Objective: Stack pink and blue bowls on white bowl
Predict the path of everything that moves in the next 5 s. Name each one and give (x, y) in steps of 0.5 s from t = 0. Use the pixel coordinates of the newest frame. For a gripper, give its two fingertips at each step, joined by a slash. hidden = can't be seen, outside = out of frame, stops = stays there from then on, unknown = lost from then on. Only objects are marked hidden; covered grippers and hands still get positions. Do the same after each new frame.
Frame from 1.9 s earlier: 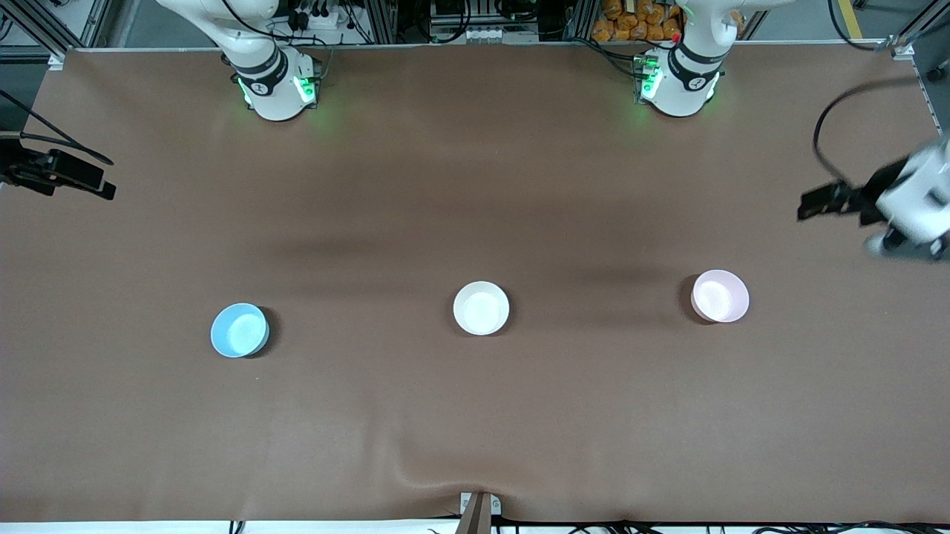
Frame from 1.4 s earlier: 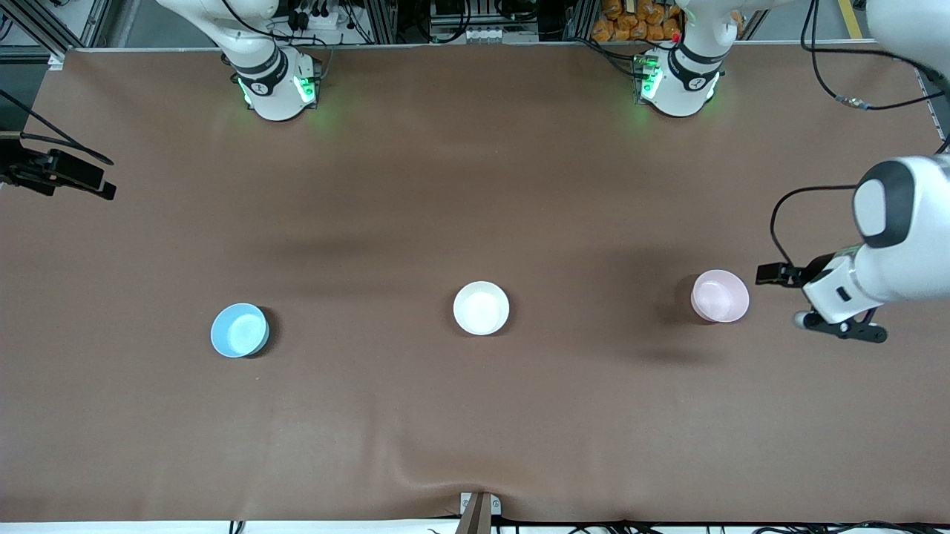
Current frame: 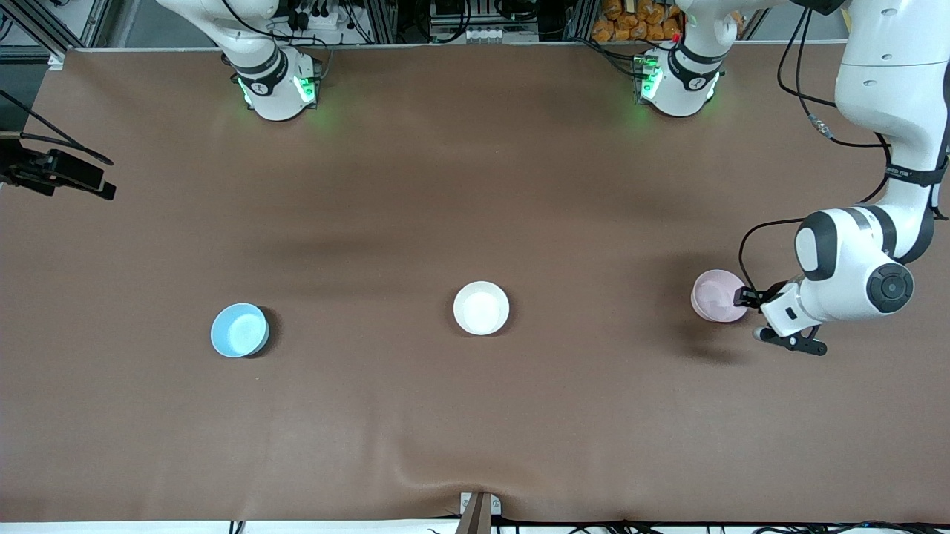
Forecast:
pink bowl: (720, 297) (718, 298) (700, 305) (637, 308) (557, 295) (512, 295) (481, 300) stops
robot's left gripper: (737, 303)/(760, 309) (743, 305)/(744, 305) (733, 309)/(734, 310) (667, 315)/(668, 315) (587, 300)/(588, 300) (524, 288)/(525, 288) (509, 300)/(510, 300) stops
robot's right gripper: (57, 190)/(112, 194) (57, 190)/(112, 194) (57, 190)/(112, 194) (56, 191)/(111, 195) (56, 194)/(112, 197) (55, 194)/(111, 197) (61, 205)/(115, 210) (110, 272)/(157, 277) (142, 284)/(185, 288) (176, 298)/(216, 301) (200, 307)/(237, 310)

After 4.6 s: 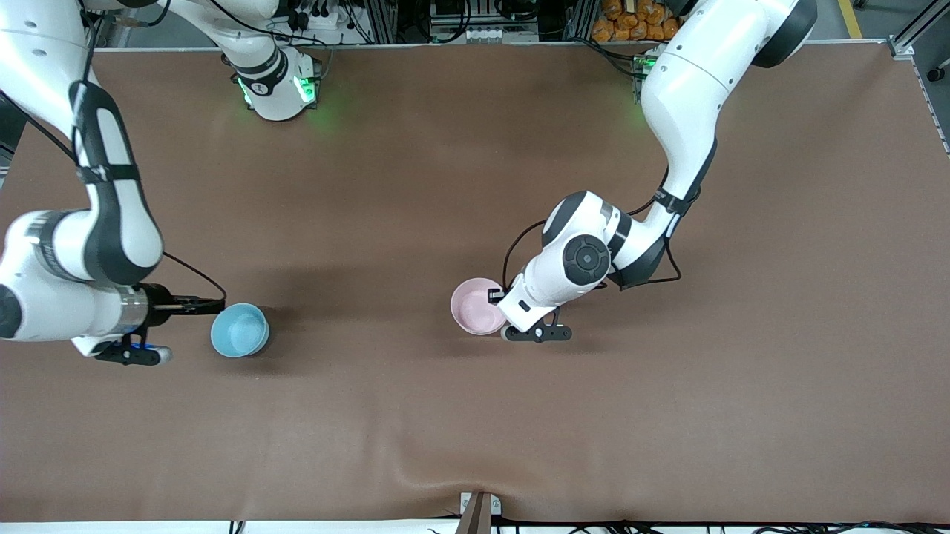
blue bowl: (239, 329) (239, 329) (239, 329) (239, 329) (241, 328) (244, 326) (285, 320) (359, 309) (426, 299) (454, 298) (481, 297)
robot's left gripper: (504, 305)/(505, 305) (505, 306)/(506, 306) (494, 306)/(519, 306) (507, 313)/(549, 312) (578, 319)/(624, 315) (633, 299)/(684, 292) (752, 247)/(811, 241) (782, 151)/(844, 145) (806, 173)/(867, 171) (819, 176)/(882, 173) (821, 176)/(885, 174)
robot's right gripper: (181, 301)/(221, 304) (202, 308)/(239, 311) (193, 318)/(230, 320) (207, 319)/(237, 323) (218, 323)/(227, 324) (222, 325)/(223, 325) (250, 319)/(251, 319) (346, 302)/(347, 302) (422, 283)/(423, 283) (463, 282)/(464, 283) (462, 287)/(463, 287)

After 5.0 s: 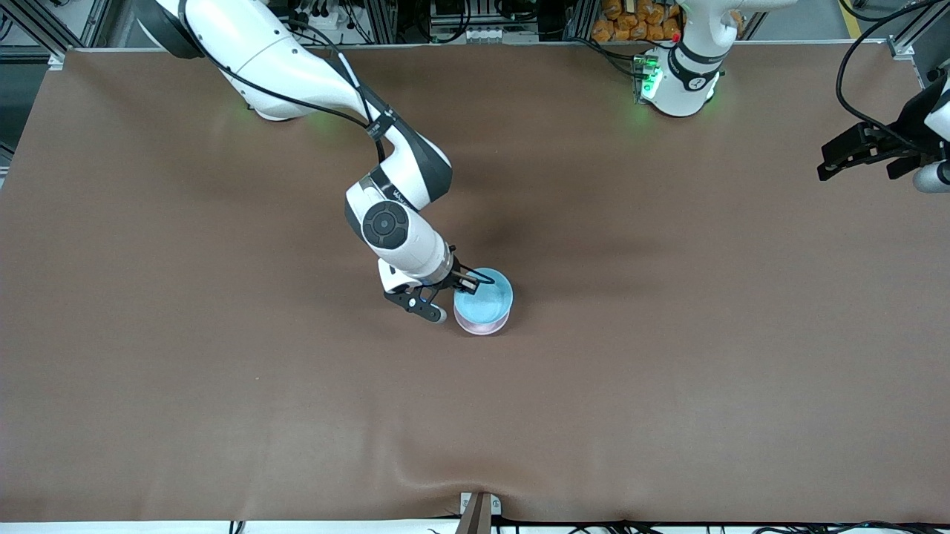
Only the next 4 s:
robot's right gripper: (461, 287)/(462, 287) (459, 292)/(460, 293) (459, 292)/(460, 292) (451, 288)/(470, 298) (433, 295)/(467, 312) (335, 304)/(376, 317) (222, 266)/(270, 270) (116, 198)/(173, 198) (79, 188)/(138, 186)

